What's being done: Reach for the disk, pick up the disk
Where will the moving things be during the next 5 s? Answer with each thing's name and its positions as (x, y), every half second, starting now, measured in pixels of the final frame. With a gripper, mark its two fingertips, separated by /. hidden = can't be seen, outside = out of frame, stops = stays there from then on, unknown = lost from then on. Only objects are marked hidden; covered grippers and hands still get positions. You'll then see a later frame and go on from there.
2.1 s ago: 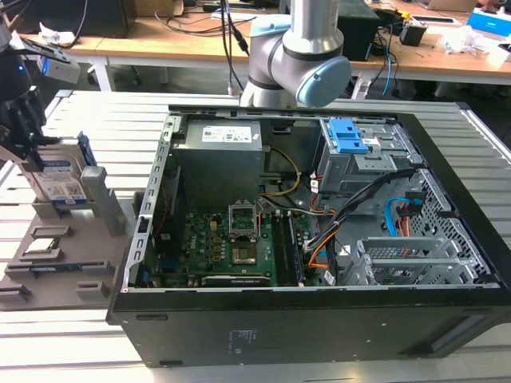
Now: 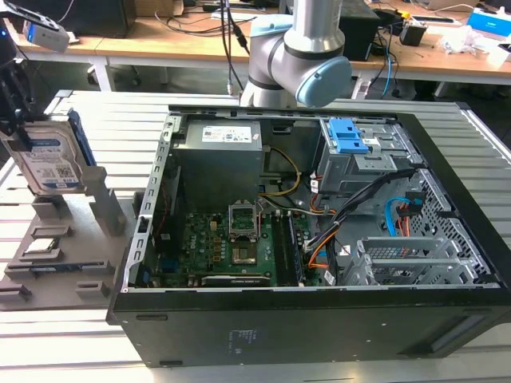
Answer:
hard disk in blue caddy: (50, 156) (47, 151) (44, 145) (42, 139) (39, 133) (37, 127) (35, 122) (33, 116) (30, 111) (28, 104) (25, 97)
black robot gripper: (22, 151)/(26, 142) (18, 145)/(23, 137) (14, 139)/(20, 130) (11, 133)/(17, 124) (8, 126)/(13, 118) (5, 120)/(10, 112) (2, 114)/(7, 106) (0, 108)/(5, 100) outside outside outside

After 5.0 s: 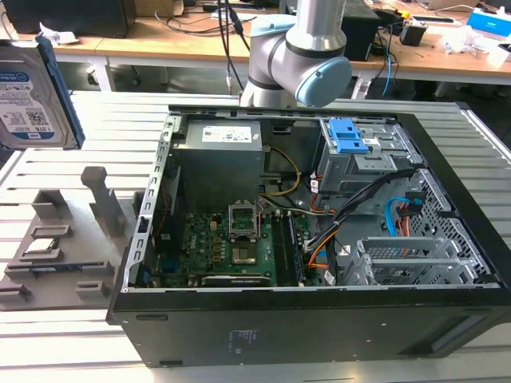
hard disk in blue caddy: (25, 97) (22, 91) (19, 83) (15, 76) (12, 69) (9, 61) (6, 56) (4, 52) (3, 48) (5, 48) (13, 48)

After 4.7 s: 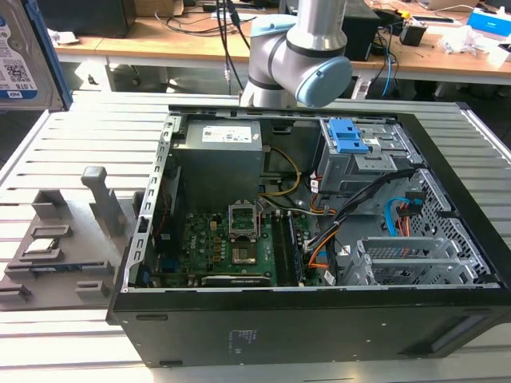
hard disk in blue caddy: (6, 48) (18, 48) (31, 49) (38, 49) (38, 49) (38, 49) (38, 49) (52, 49) (66, 49) (81, 49) (97, 50)
black robot gripper: outside outside outside outside outside outside outside outside outside (48, 34)/(54, 28) (60, 35)/(66, 28)

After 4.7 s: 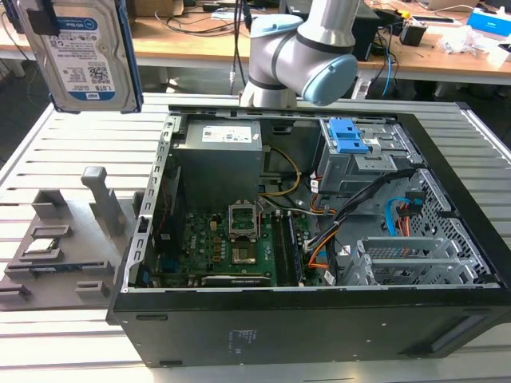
hard disk in blue caddy: (86, 49) (104, 50) (122, 51) (140, 51) (159, 52) (182, 53) (203, 53) (224, 54) (246, 54) (261, 55) (274, 55)
black robot gripper: (48, 34)/(54, 28) (69, 35)/(75, 29) (90, 36)/(95, 30) (109, 37)/(114, 30) (130, 37)/(134, 31) (155, 39)/(158, 32) (178, 39)/(181, 33) (200, 40)/(202, 34) (224, 41)/(225, 35) (240, 42)/(241, 36) (255, 42)/(255, 36)

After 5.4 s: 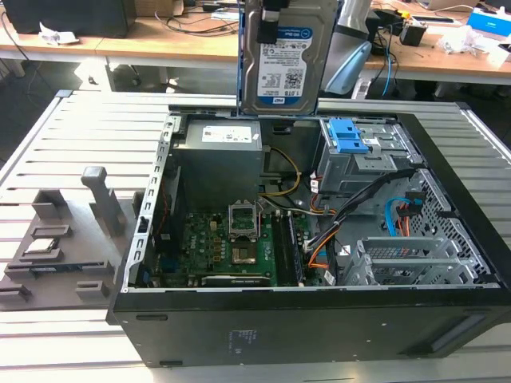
hard disk in blue caddy: (285, 55) (301, 56) (313, 56) (322, 57) (337, 57) (352, 58) (365, 59) (381, 59) (393, 60) (396, 61) (398, 63)
black robot gripper: (267, 43)/(266, 37) (284, 44)/(283, 37) (297, 44)/(296, 38) (307, 45)/(305, 38) (323, 46)/(321, 39) (339, 47)/(336, 40) (354, 47)/(351, 41) (371, 48)/(367, 42) (384, 49)/(380, 42) (387, 49)/(383, 43) (390, 52)/(386, 45)

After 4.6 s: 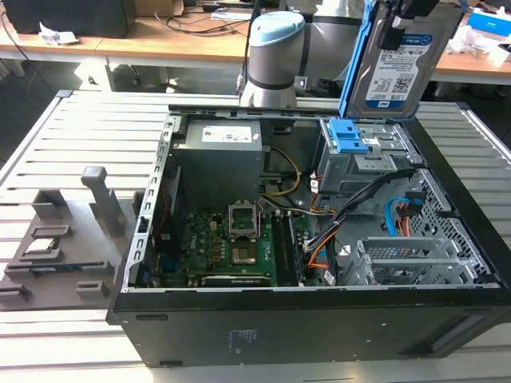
hard disk in blue caddy: (397, 61) (399, 63) (401, 66) (403, 68) (405, 71) (407, 73) (410, 76) (412, 78) (414, 82) (416, 84) (418, 87)
black robot gripper: (388, 49)/(384, 43) (390, 52)/(386, 45) (392, 55)/(388, 48) (394, 57)/(390, 50) (396, 59)/(392, 52) (399, 62)/(394, 55) (401, 65)/(396, 58) (403, 68)/(398, 61) (405, 71)/(400, 64) (407, 74)/(403, 67) (410, 77)/(405, 69)

